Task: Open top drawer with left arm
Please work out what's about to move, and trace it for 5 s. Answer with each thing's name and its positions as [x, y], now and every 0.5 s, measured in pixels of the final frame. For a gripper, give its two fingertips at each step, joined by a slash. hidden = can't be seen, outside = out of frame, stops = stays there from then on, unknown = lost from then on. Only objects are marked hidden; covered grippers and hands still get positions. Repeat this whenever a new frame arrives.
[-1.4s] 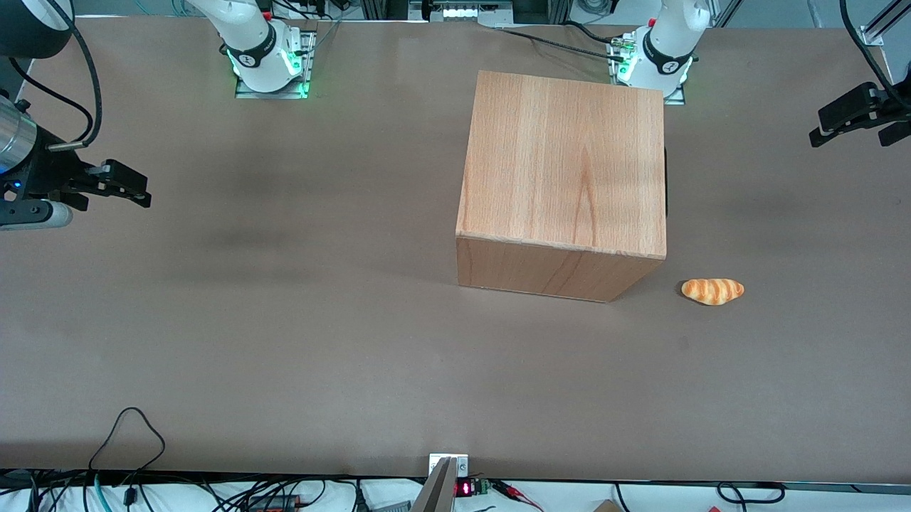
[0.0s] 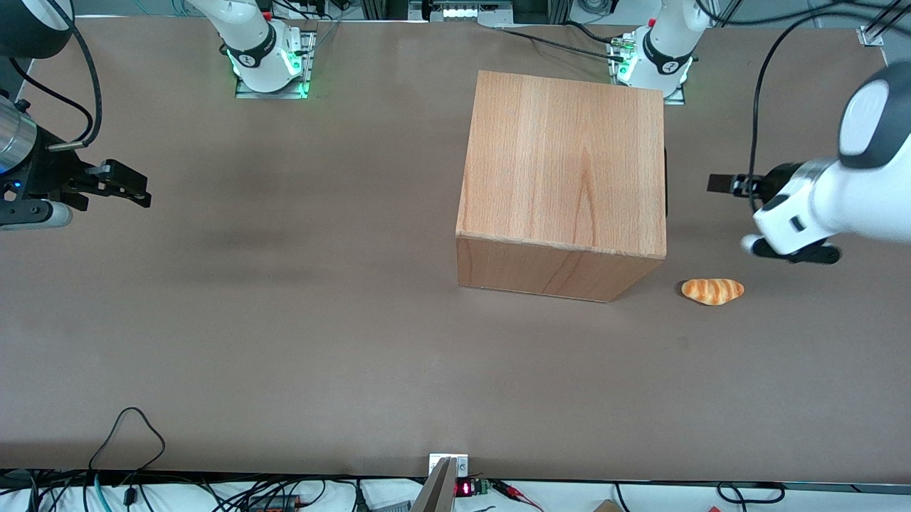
wooden top drawer with black handle: [591, 189] [591, 189] [591, 189] [591, 189] [591, 189] [591, 189] [591, 189] [593, 189] [615, 191] [637, 193] [659, 195]
gripper: [712, 183]/[762, 188] [698, 188]/[744, 196] [685, 187]/[728, 196] [673, 185]/[714, 194] [665, 187]/[703, 198] [659, 187]/[696, 198] [656, 189]/[693, 203] [658, 191]/[694, 205] [689, 194]/[727, 205] [710, 195]/[747, 206] [727, 198]/[765, 207]

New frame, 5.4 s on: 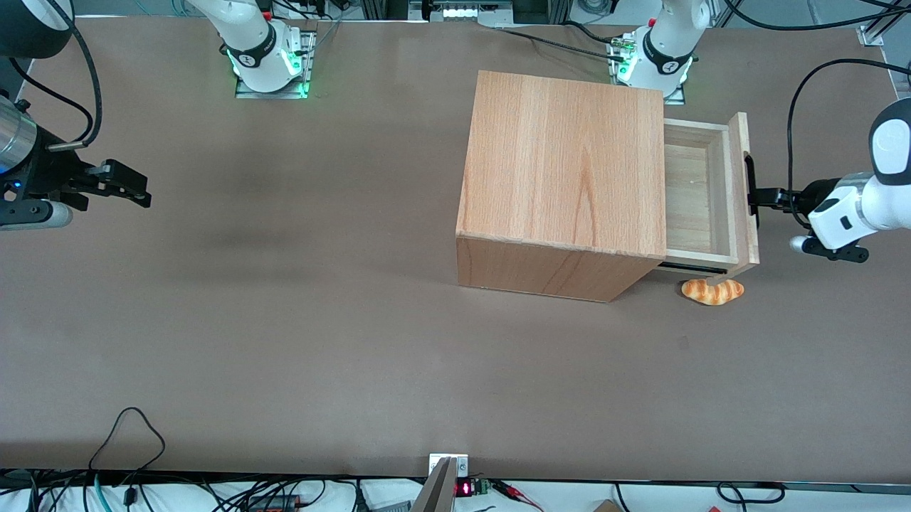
wooden top drawer with black handle: [676, 196] [690, 198] [704, 199] [720, 200] [731, 202] stops
gripper: [745, 200]/[783, 207] [757, 204]/[794, 211] [771, 206]/[808, 213] [790, 206]/[827, 214] [799, 208]/[834, 216] [801, 209]/[837, 218] [804, 198]/[838, 208] [833, 185]/[873, 197] [834, 169]/[881, 178] [795, 138]/[850, 145] [763, 117]/[824, 122]

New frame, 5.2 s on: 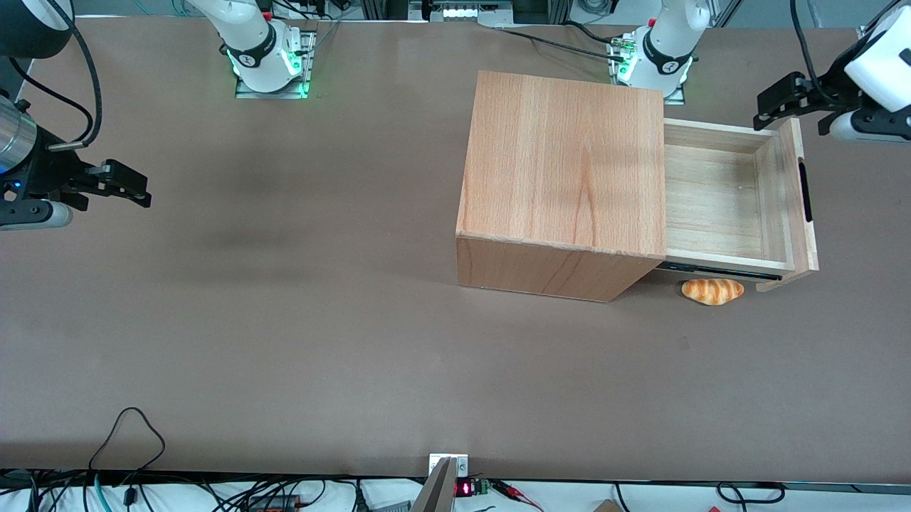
gripper: [757, 126]/[816, 130] [767, 139]/[823, 140] [766, 143]/[823, 144] [769, 144]/[826, 144] [760, 151]/[815, 151] [762, 151]/[817, 152] [761, 158]/[815, 158] [750, 159]/[804, 160] [757, 161]/[812, 162] [779, 175]/[836, 175] [775, 176]/[832, 176]

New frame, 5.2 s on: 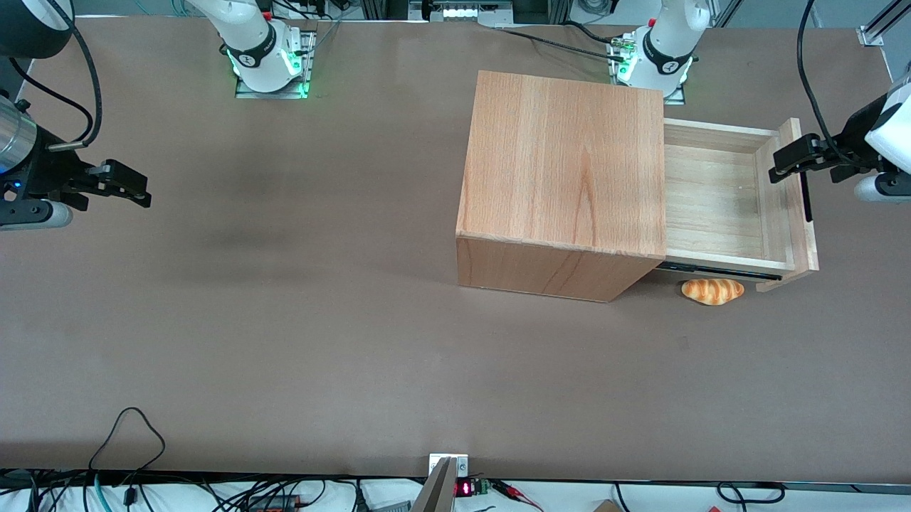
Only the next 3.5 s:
gripper: [773, 178]/[829, 178] [783, 209]/[842, 209] [759, 212]/[819, 215] [730, 211]/[787, 217] [743, 219]/[799, 223] [755, 221]/[810, 222] [746, 215]/[802, 218] [735, 197]/[792, 201]

